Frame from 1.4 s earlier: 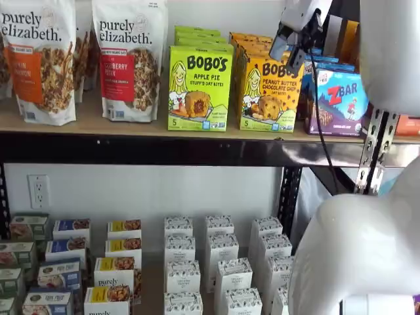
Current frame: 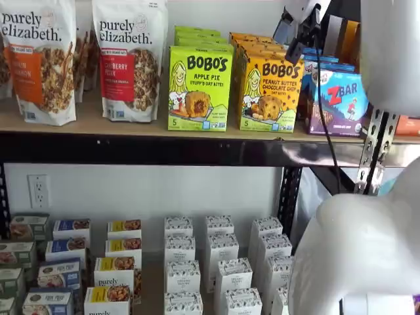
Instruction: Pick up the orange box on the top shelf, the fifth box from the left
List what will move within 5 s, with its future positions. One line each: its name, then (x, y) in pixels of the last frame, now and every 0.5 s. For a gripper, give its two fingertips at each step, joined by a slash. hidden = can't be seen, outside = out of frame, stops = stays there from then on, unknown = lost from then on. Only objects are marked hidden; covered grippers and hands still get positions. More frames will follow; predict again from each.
robot gripper: (278, 43)/(291, 62) (278, 42)/(290, 60) (276, 39)/(287, 56) (279, 47)/(290, 66) (280, 54)/(292, 75) (281, 61)/(292, 82) (281, 66)/(292, 88) (282, 69)/(291, 90) stops

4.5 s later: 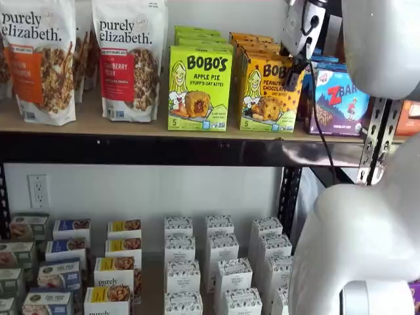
orange Bobo's peanut butter chocolate chip box: (271, 92) (271, 92) (271, 92) (271, 92) (271, 92) (271, 91) (273, 88) (279, 79) (283, 70) (284, 70) (285, 75)
robot gripper: (283, 71)/(289, 89) (283, 71)/(289, 90) (283, 71)/(289, 90) (283, 72)/(288, 91) (283, 73)/(287, 90) (283, 72)/(286, 89) (284, 69)/(287, 85) (288, 58)/(292, 74) (293, 47)/(298, 62) (295, 47)/(301, 63) (296, 52)/(301, 69)

